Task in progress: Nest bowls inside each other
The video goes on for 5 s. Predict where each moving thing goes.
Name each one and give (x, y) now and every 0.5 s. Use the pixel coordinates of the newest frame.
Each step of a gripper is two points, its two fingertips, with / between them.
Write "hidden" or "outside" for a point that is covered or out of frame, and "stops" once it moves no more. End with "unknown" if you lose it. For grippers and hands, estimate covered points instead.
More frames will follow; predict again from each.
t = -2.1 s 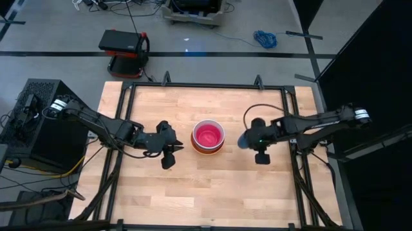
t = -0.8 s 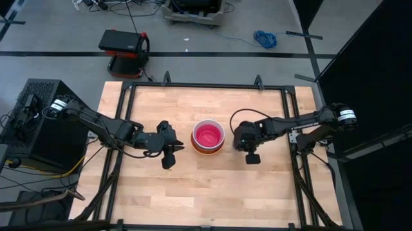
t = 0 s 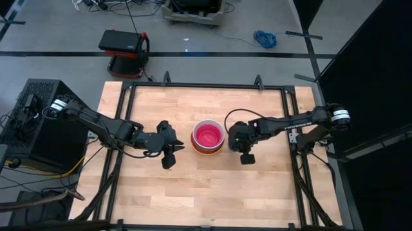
robot's left gripper: (184, 144)/(184, 147) (184, 144)/(184, 147) (184, 144)/(184, 147) (184, 144)/(184, 147) (184, 144)/(184, 147) (184, 144)/(184, 147) (184, 144)/(184, 147) (179, 132)/(179, 134) (174, 131)/(174, 131) (163, 129)/(163, 129) (163, 131)/(163, 131)
robot's right gripper: (237, 149)/(237, 149) (237, 149)/(237, 149) (237, 149)/(237, 149) (237, 152)/(237, 147) (237, 152)/(236, 145) (235, 146)/(234, 138) (239, 142)/(239, 137) (246, 134)/(246, 134) (249, 150)/(249, 150) (257, 157)/(257, 157) (271, 143)/(271, 143)

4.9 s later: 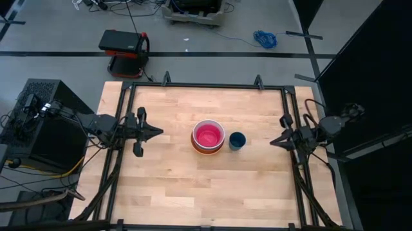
robot's left gripper: (163, 131)/(163, 131) (163, 131)/(163, 131) (165, 134)/(165, 134) (166, 138)/(166, 138) (165, 139)/(165, 139) (168, 136)/(168, 136) (169, 129)/(169, 129) stops
robot's right gripper: (270, 144)/(270, 144) (271, 139)/(271, 139) (266, 143)/(266, 143) (262, 146)/(262, 146) (261, 147)/(261, 147) (258, 142)/(258, 142) (252, 138)/(252, 138) (251, 134)/(251, 134) (252, 134)/(252, 134) (255, 132)/(255, 132) (256, 132)/(256, 132)

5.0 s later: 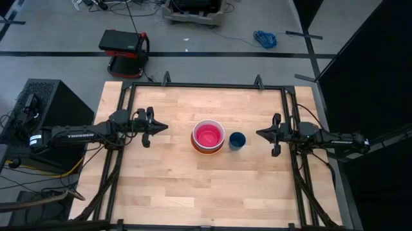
robot's left gripper: (169, 127)/(169, 127) (168, 126)/(168, 126) (173, 124)/(173, 124) (174, 127)/(174, 127) (171, 130)/(171, 130) (163, 133)/(163, 133) (159, 133)/(159, 133) (157, 129)/(157, 129) (159, 132)/(159, 132) (160, 130)/(160, 130) (162, 128)/(162, 128)

